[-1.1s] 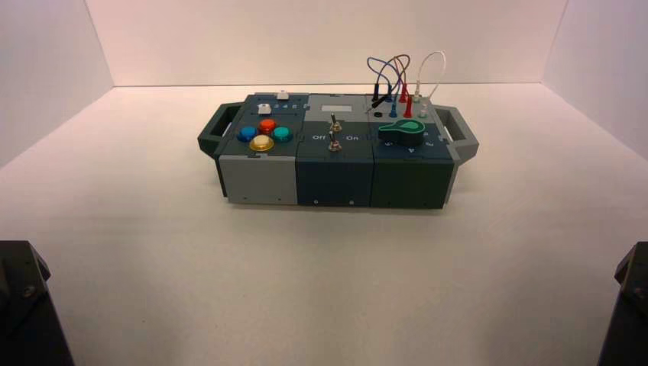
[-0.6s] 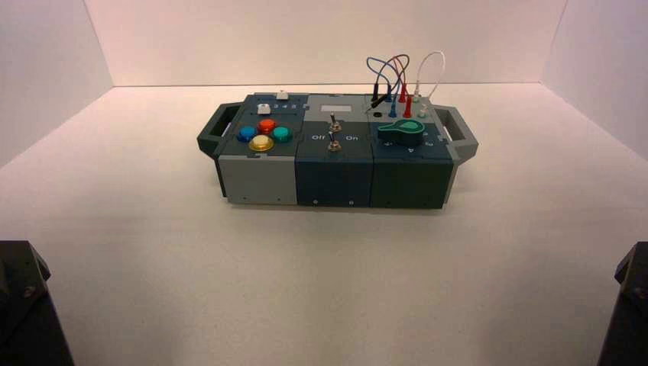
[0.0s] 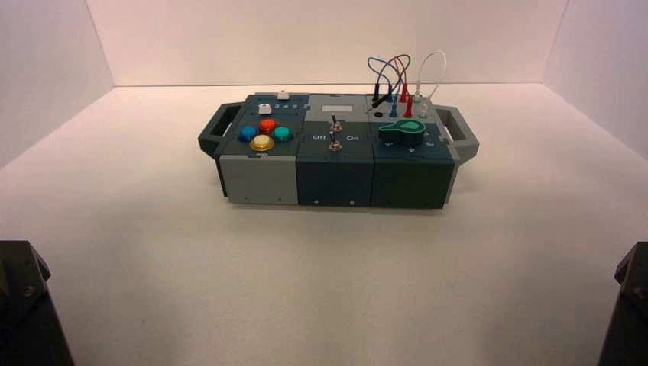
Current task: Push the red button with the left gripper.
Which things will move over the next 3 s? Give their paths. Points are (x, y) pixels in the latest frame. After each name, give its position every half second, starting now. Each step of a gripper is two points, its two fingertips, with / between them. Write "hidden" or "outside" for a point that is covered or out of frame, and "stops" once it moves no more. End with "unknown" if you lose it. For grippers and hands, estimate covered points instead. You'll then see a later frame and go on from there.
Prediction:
robot's left gripper: outside outside (264, 68)/(265, 68) (282, 114)/(282, 114) (278, 102)/(279, 102) (275, 123)/(275, 123) (276, 119)/(277, 119)
robot's right gripper: outside (419, 6)/(419, 6) (395, 29)/(395, 29) (395, 31)/(395, 31) (394, 38)/(394, 38) (393, 44)/(393, 44) (394, 46)/(394, 46)

